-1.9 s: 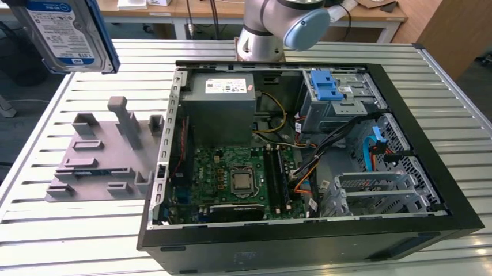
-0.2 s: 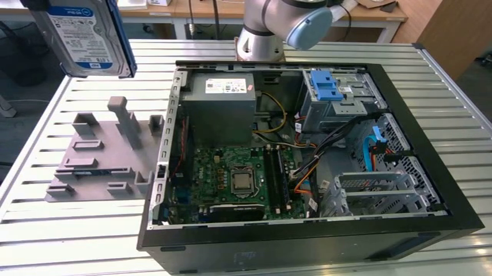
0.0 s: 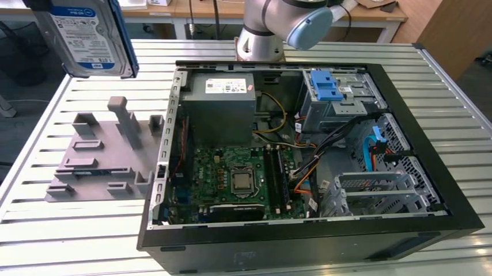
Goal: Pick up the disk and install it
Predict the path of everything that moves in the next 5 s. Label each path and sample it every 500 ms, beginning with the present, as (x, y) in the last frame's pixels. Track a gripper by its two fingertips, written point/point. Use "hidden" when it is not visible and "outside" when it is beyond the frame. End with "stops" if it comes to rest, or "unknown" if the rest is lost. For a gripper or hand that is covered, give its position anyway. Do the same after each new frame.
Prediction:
hard drive in blue caddy: (84, 33) (84, 33) (86, 33) (91, 34) (99, 36) (108, 38) (119, 40) (128, 41) (137, 43) (147, 44) (157, 46)
gripper: (54, 5)/(45, 14) (54, 5)/(46, 15) (55, 5)/(47, 15) (61, 6)/(53, 16) (71, 8)/(63, 18) (81, 9)/(73, 20) (91, 11)/(84, 21) (101, 13)/(94, 23) (111, 14)/(105, 25) (121, 16)/(116, 27) (131, 18)/(126, 29)

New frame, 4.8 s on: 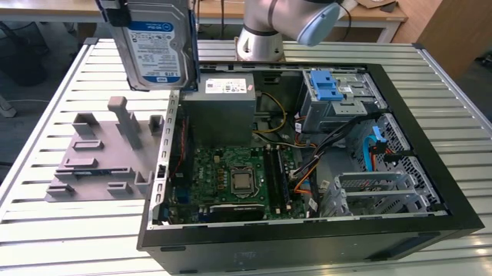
hard drive in blue caddy: (153, 45) (163, 47) (170, 48) (173, 48) (176, 48) (176, 48) (178, 49) (181, 49) (186, 53) (198, 55) (214, 55)
gripper: (127, 17)/(122, 28) (137, 19)/(133, 30) (148, 21)/(143, 32) (152, 21)/(148, 32) (152, 21)/(148, 32) (153, 21)/(149, 32) (154, 21)/(150, 32) (157, 22)/(153, 33) (158, 28)/(154, 40) (172, 29)/(169, 41) (188, 29)/(186, 41)

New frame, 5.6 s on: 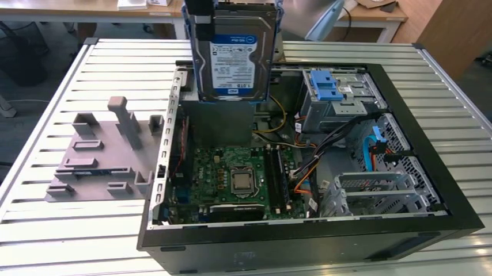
hard drive in blue caddy: (232, 55) (241, 57) (247, 59) (251, 61) (257, 61) (260, 61) (261, 61) (262, 61) (262, 61) (264, 64) (267, 67)
gripper: (207, 29)/(205, 41) (217, 30)/(216, 42) (220, 33)/(220, 45) (224, 34)/(224, 46) (230, 34)/(230, 46) (235, 34)/(236, 47) (236, 34)/(236, 47) (236, 34)/(237, 47) (236, 34)/(237, 47) (237, 35)/(237, 48) (237, 41)/(237, 54)

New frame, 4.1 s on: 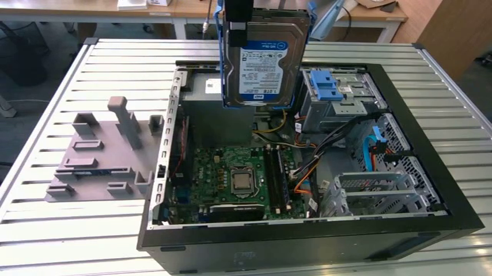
hard drive in blue caddy: (262, 61) (265, 64) (268, 67) (271, 70) (274, 74) (278, 77) (282, 81) (286, 85) (294, 87) (300, 91) (305, 96)
gripper: (236, 34)/(237, 47) (237, 36)/(237, 48) (237, 42)/(237, 55) (242, 44)/(242, 57) (251, 44)/(252, 57) (253, 48)/(254, 61) (254, 54)/(255, 68) (256, 58)/(258, 73) (268, 59)/(270, 74) (276, 62)/(278, 77) (277, 68)/(280, 83)

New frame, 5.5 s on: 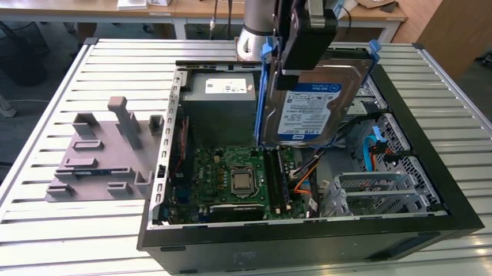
hard drive in blue caddy: (308, 100) (315, 105) (321, 109) (328, 113) (334, 117) (336, 120) (337, 122) (339, 124) (340, 126) (344, 127) (356, 129)
gripper: (281, 72)/(284, 88) (290, 73)/(294, 89) (294, 80)/(298, 96) (297, 86)/(301, 104) (308, 89)/(312, 107) (313, 97)/(318, 115) (314, 100)/(319, 118) (314, 100)/(319, 119) (314, 100)/(319, 119) (319, 100)/(324, 118) (331, 100)/(337, 118)

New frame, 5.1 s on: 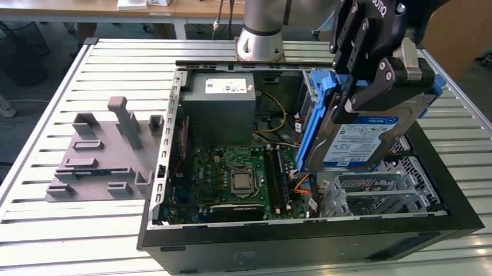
hard drive in blue caddy: (358, 129) (364, 133) (372, 136) (380, 139) (389, 142) (394, 143) (394, 143) (394, 143) (396, 144) (399, 144) (401, 145)
gripper: (333, 101)/(339, 119) (338, 106)/(344, 125) (349, 108)/(356, 127) (358, 112)/(366, 131) (367, 116)/(375, 136) (373, 118)/(382, 137) (373, 118)/(382, 137) (373, 118)/(382, 137) (373, 118)/(382, 137) (379, 118)/(388, 138) (382, 118)/(391, 138)

